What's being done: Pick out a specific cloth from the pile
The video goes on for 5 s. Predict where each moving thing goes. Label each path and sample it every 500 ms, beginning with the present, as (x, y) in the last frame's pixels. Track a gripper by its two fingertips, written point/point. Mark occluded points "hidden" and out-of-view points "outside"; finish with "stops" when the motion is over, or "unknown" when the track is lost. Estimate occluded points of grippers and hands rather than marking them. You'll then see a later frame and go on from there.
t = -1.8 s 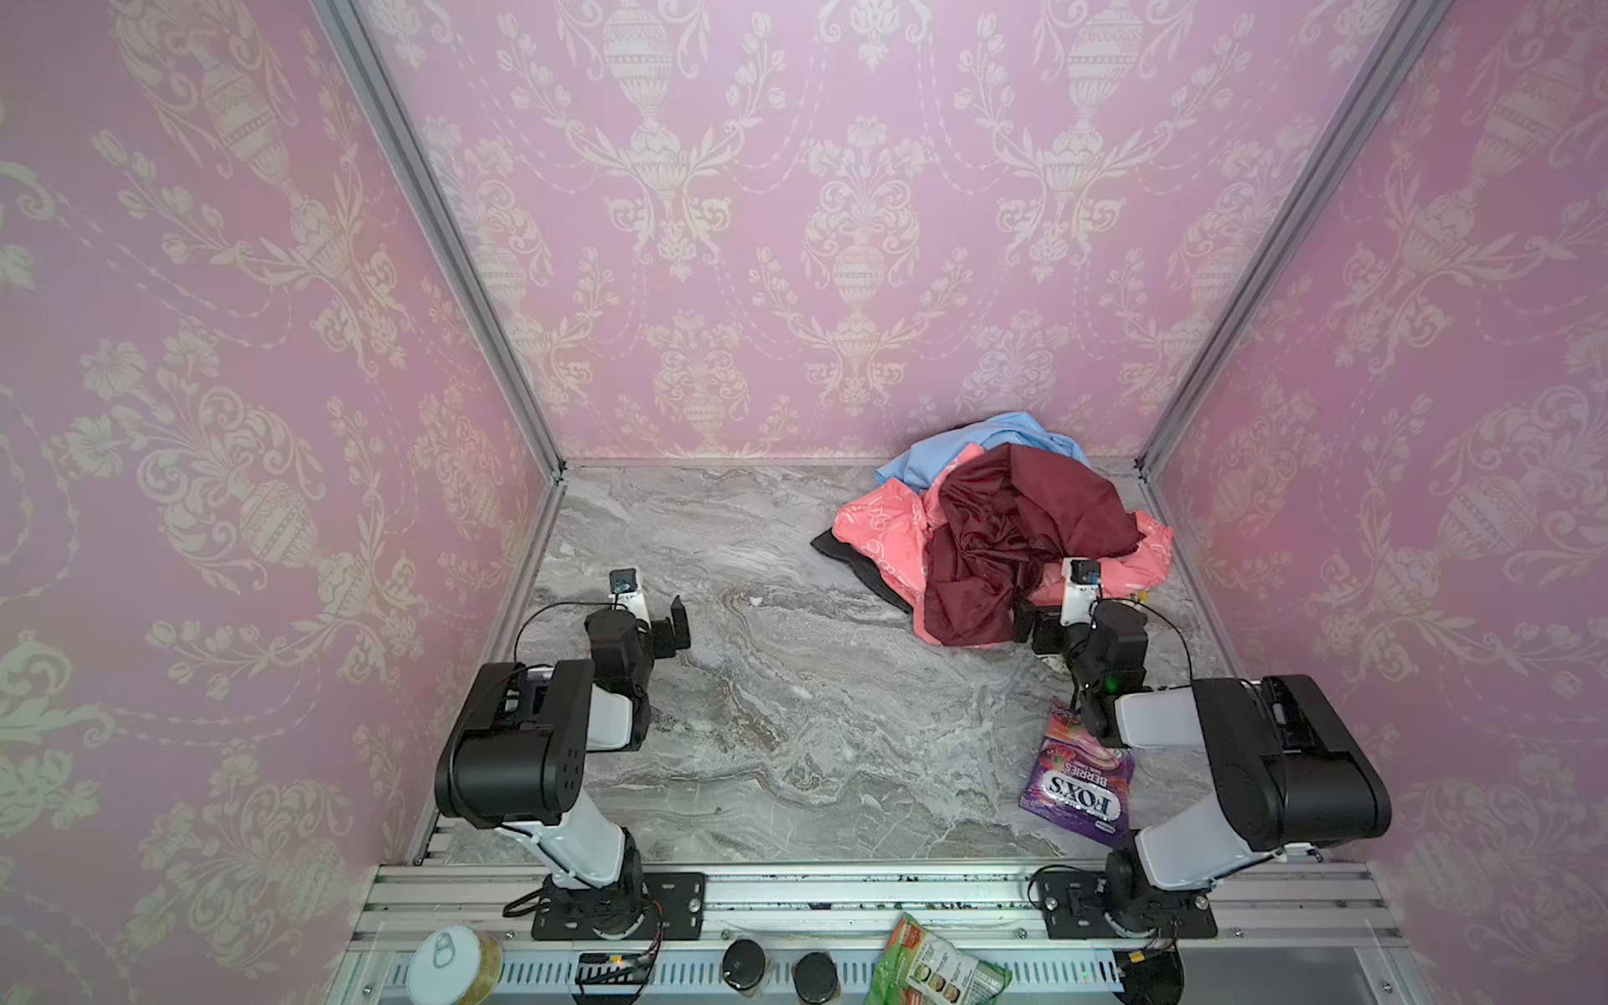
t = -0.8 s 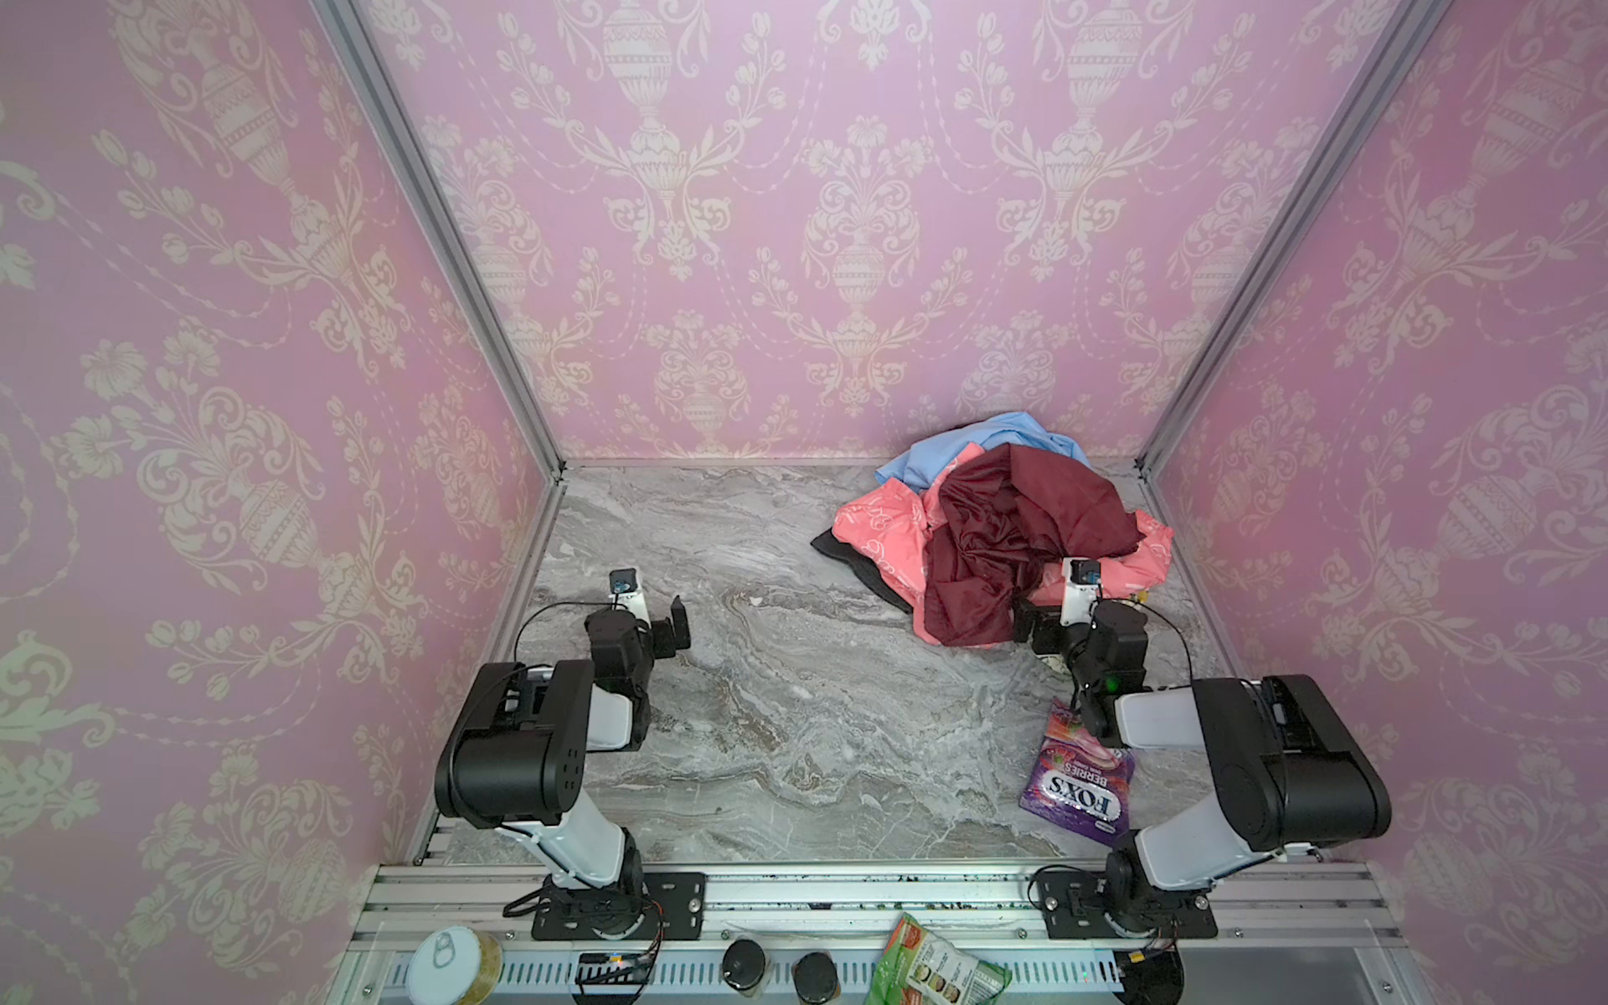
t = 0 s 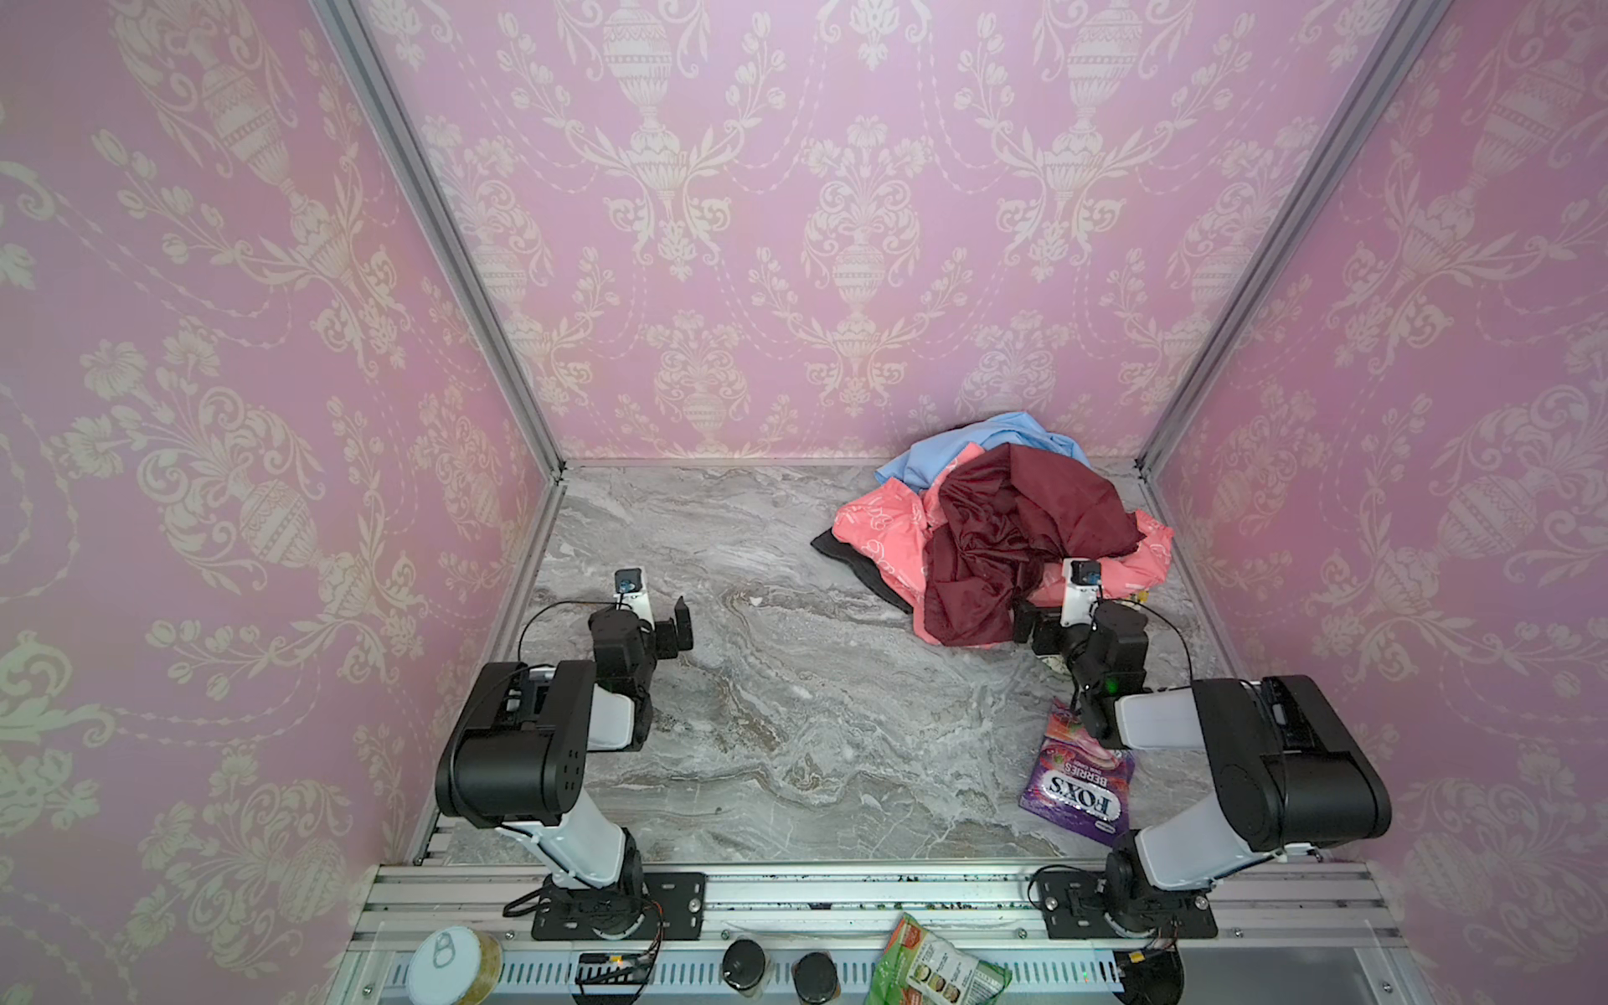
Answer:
dark grey cloth: (909, 548) (909, 548) (909, 548) (909, 548) (909, 548) (909, 548) (909, 548) (914, 537) (920, 481) (925, 410) (943, 428)
robot's left gripper: (622, 606)/(682, 602) (610, 577)/(673, 570) (688, 579)/(739, 566) (769, 574)/(794, 558) (824, 572)/(839, 558) (833, 566)/(841, 553) (843, 558)/(849, 548) (856, 536)/(857, 535) (896, 430)/(897, 429) (910, 321)/(912, 320) (923, 327)/(925, 325)
robot's right gripper: (1014, 596)/(1072, 594) (1053, 572)/(1119, 582) (1074, 558)/(1139, 580) (965, 573)/(1020, 570) (952, 580)/(1007, 569) (942, 573)/(996, 559) (941, 574)/(995, 559) (952, 567)/(1011, 552) (957, 523)/(1019, 511) (939, 488)/(1000, 476) (945, 444)/(1004, 436)

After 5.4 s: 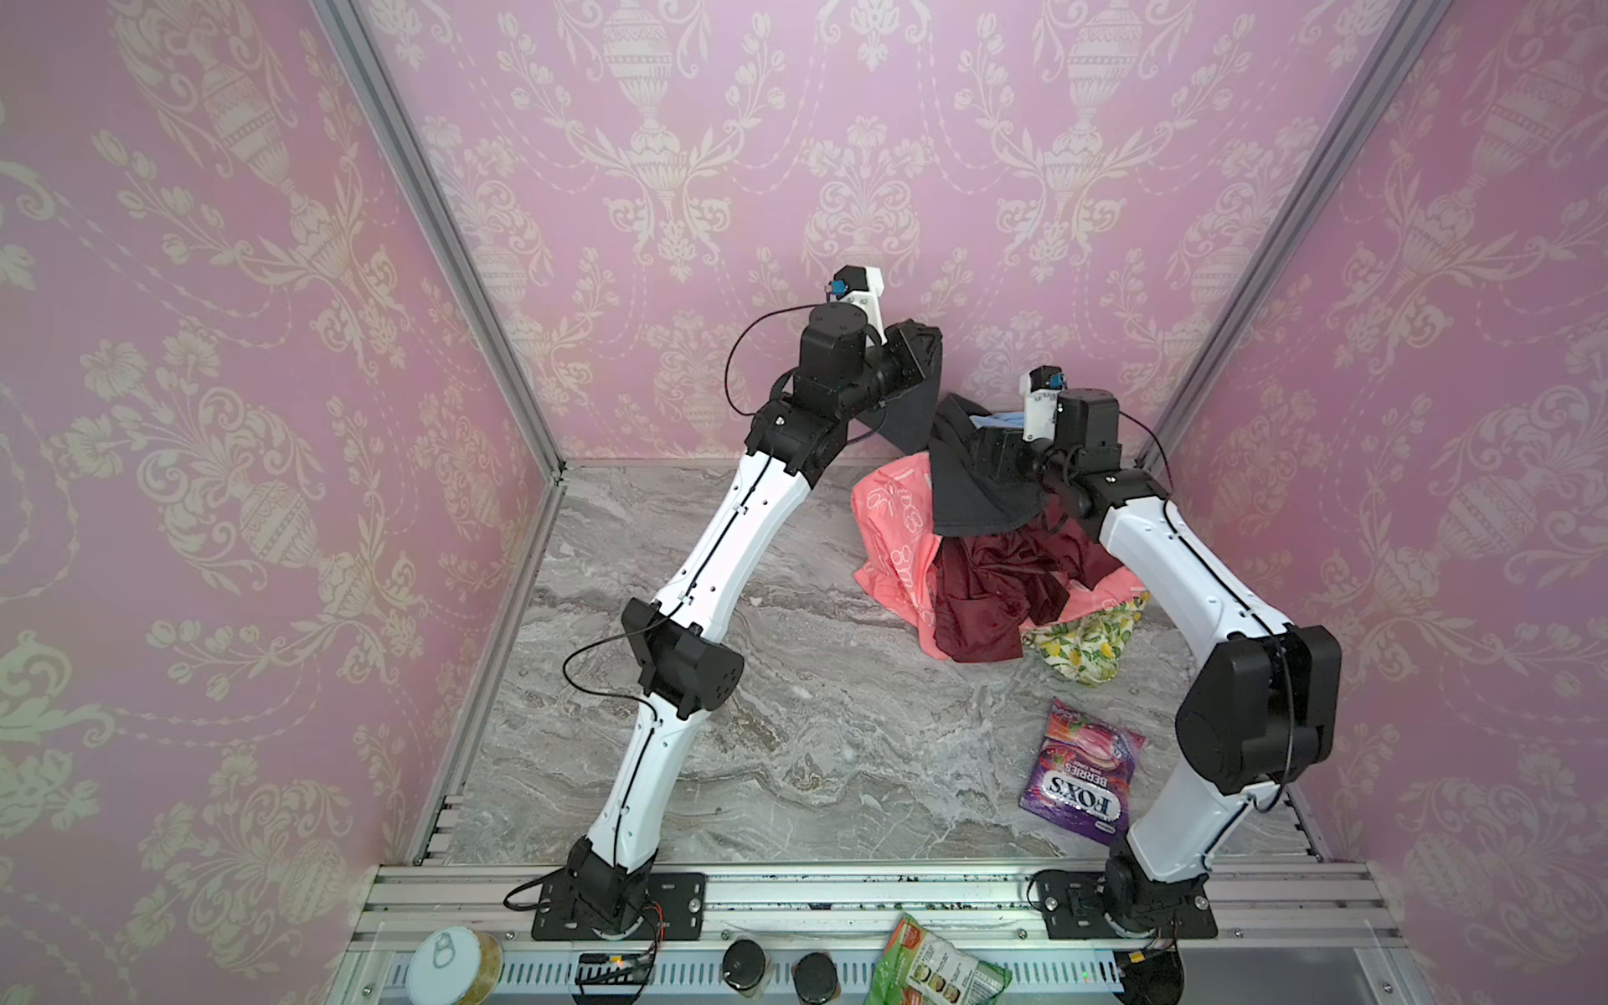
dark grey cloth: (957, 442) (962, 452) (962, 435) (959, 374) (957, 359) (931, 509) (909, 537) (904, 537) (900, 540) stops
light blue cloth: (1005, 447) hidden hidden (995, 461) (967, 477) (915, 503) stops
pink patterned cloth: (975, 558) (975, 558) (975, 558) (972, 564) (960, 598) (957, 619) stops
robot's left gripper: (935, 333)/(937, 332) (954, 349)/(956, 348) (953, 352)/(956, 351) (912, 325)/(915, 324) (908, 272)/(910, 271) (945, 452)/(947, 451) (936, 581)/(938, 581) (939, 571)/(942, 570) (937, 607)/(959, 607) (927, 627)/(952, 632) (879, 650)/(902, 656)
robot's right gripper: (967, 438)/(1020, 440) (958, 443)/(989, 445) (977, 412)/(979, 412) (994, 283)/(996, 284) (1012, 268)/(1015, 268) (977, 542)/(979, 543) (958, 554)/(966, 556) (943, 558)/(961, 565) (940, 557)/(960, 573) (928, 568)/(957, 581) (898, 588)/(940, 588)

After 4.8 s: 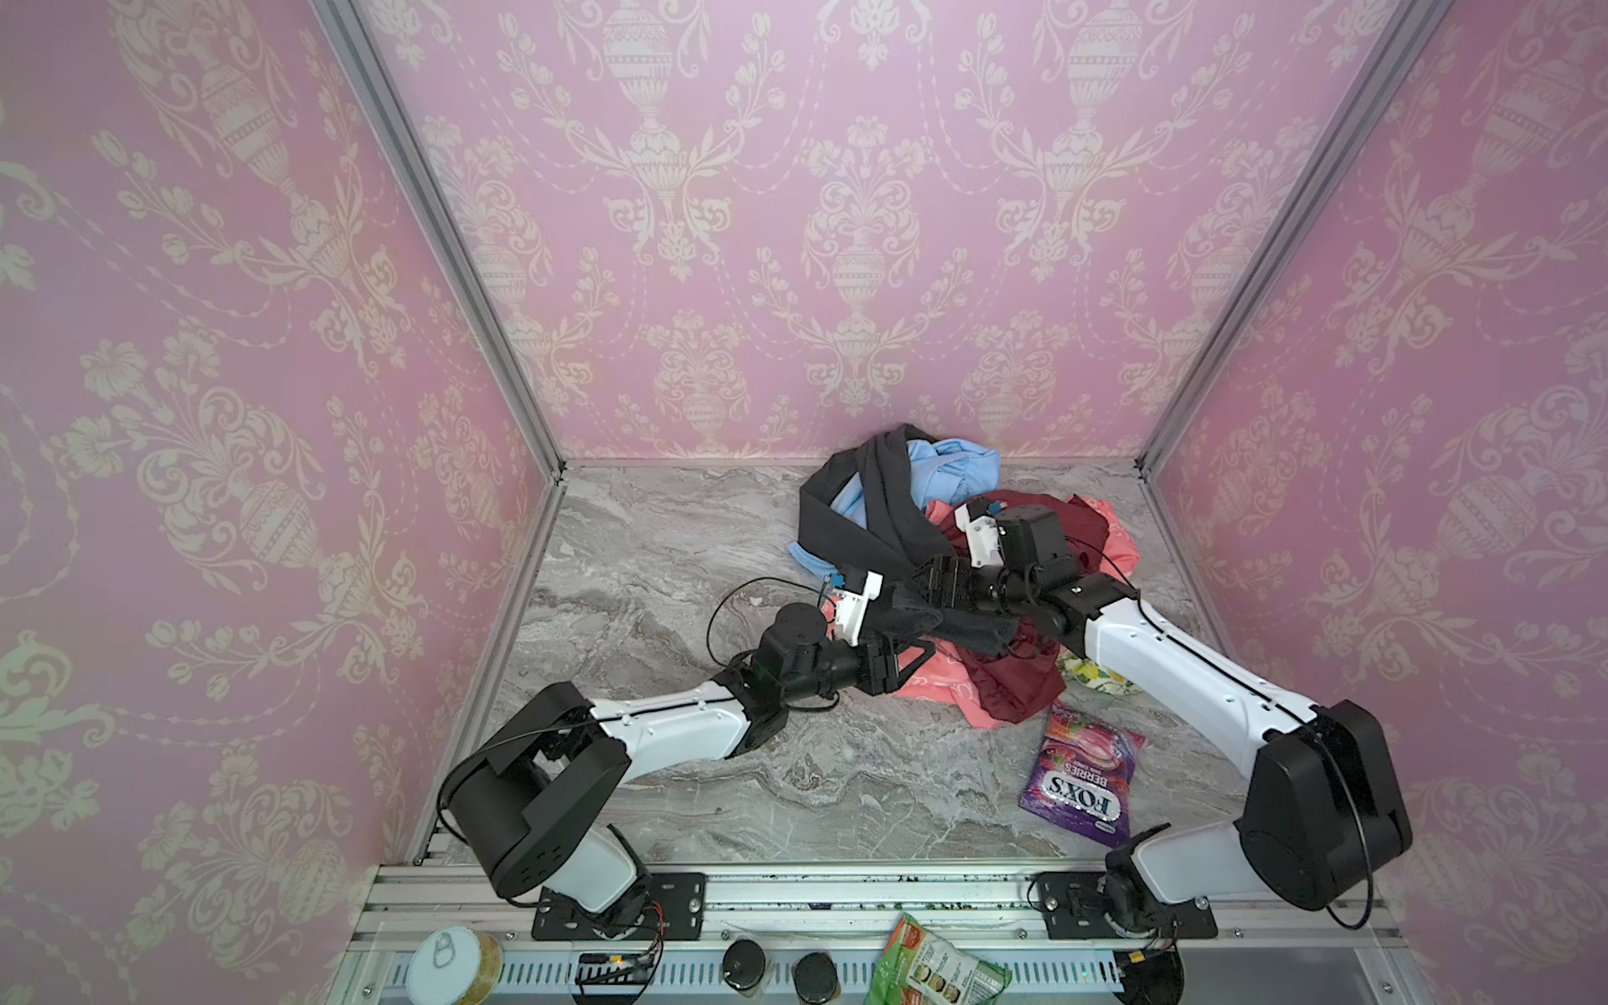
dark grey cloth: (892, 540) (884, 548) (893, 502) (879, 415) (881, 386) (880, 382) (906, 410) (896, 399) (842, 382) (764, 416) (661, 518)
light blue cloth: (904, 502) (904, 502) (879, 534) (907, 512) (900, 516) (891, 522) (865, 539) (859, 545) (863, 537) stops
robot's left gripper: (909, 642)/(933, 649) (836, 638)/(858, 642) (808, 632)/(834, 633) (817, 537)/(856, 539) (847, 445)/(899, 460) (892, 371)/(949, 387) (910, 338)/(914, 338) (894, 299)/(898, 300) (869, 248)/(873, 249) (782, 266)/(787, 268) (615, 379)/(620, 379)
robot's right gripper: (907, 579)/(944, 585) (903, 599)/(931, 595) (907, 491)/(912, 490) (893, 325)/(898, 325) (897, 297)/(901, 297) (904, 298)/(908, 298) (942, 361)/(946, 361) (965, 405)/(968, 405) (872, 397)/(875, 396) (767, 413)/(770, 411) (657, 502)/(660, 500)

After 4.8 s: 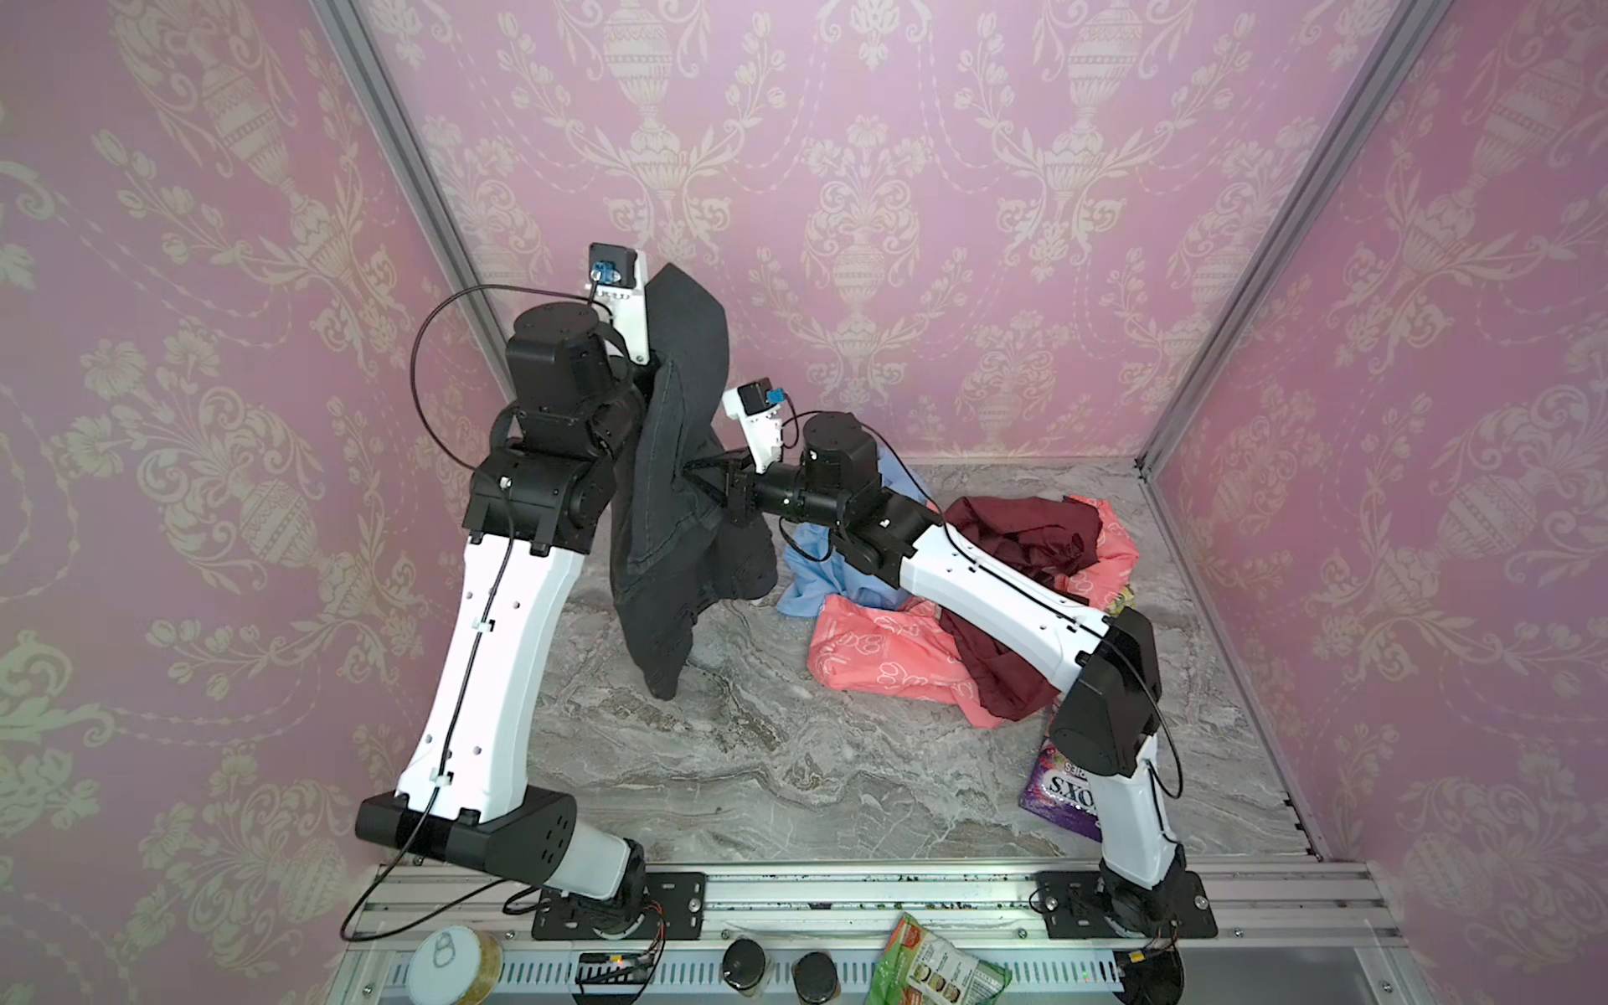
dark grey cloth: (671, 487) (642, 578) (643, 619) (650, 627) (664, 626) (664, 614) (647, 576) (633, 545) (636, 538) (642, 544) (641, 551)
robot's left gripper: (656, 328)/(661, 329) (625, 485)/(630, 485) (626, 585)/(630, 583) (635, 616)/(638, 614) (653, 631)/(657, 629) (652, 641)/(655, 638) (632, 594)/(634, 592) (617, 560)/(619, 556) (618, 557)/(629, 529) (611, 594)/(641, 546) (612, 621)/(655, 578)
robot's right gripper: (685, 467)/(688, 465) (662, 559)/(665, 557) (671, 608)/(674, 607) (673, 618)/(677, 617) (700, 607)/(723, 608) (712, 544)/(749, 547) (746, 535)/(789, 529) (791, 538)/(842, 527) (831, 547)/(887, 533) (865, 545)/(921, 531) (879, 562)/(934, 549)

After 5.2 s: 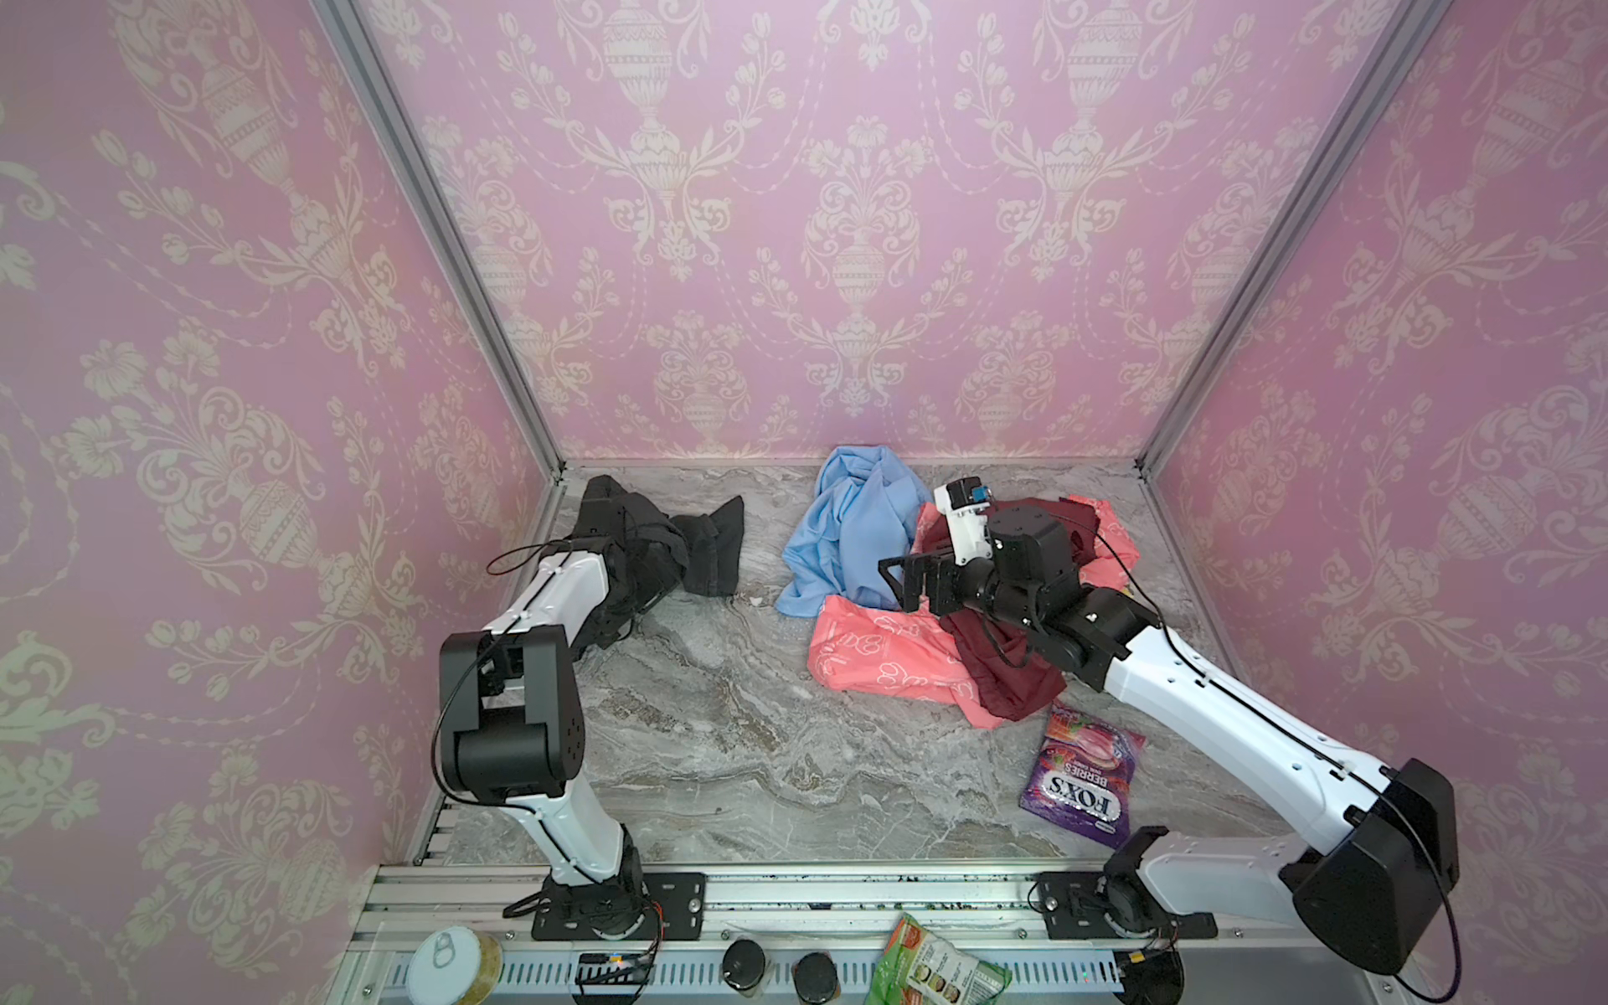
dark grey cloth: (641, 553) (630, 555) (626, 557) (626, 558) (630, 556) (632, 531) (623, 513) (604, 557) (609, 527) stops
robot's left gripper: (620, 632)/(667, 591) (647, 641)/(699, 613) (719, 588)/(771, 587) (708, 561)/(750, 564) (706, 570)/(740, 568) (728, 514)/(731, 513) (615, 480)/(617, 477) (606, 591)/(607, 588) (621, 552)/(629, 540) (610, 545)/(652, 505) (603, 634)/(661, 613)
robot's right gripper: (880, 565)/(936, 551) (882, 572)/(937, 560) (893, 564)/(948, 555) (903, 557)/(957, 550) (901, 559)/(954, 554) (902, 555)/(954, 550) (898, 550)/(947, 546) (891, 555)/(940, 549) (895, 562)/(946, 556) (919, 564)/(975, 552) (998, 618)/(1063, 609)

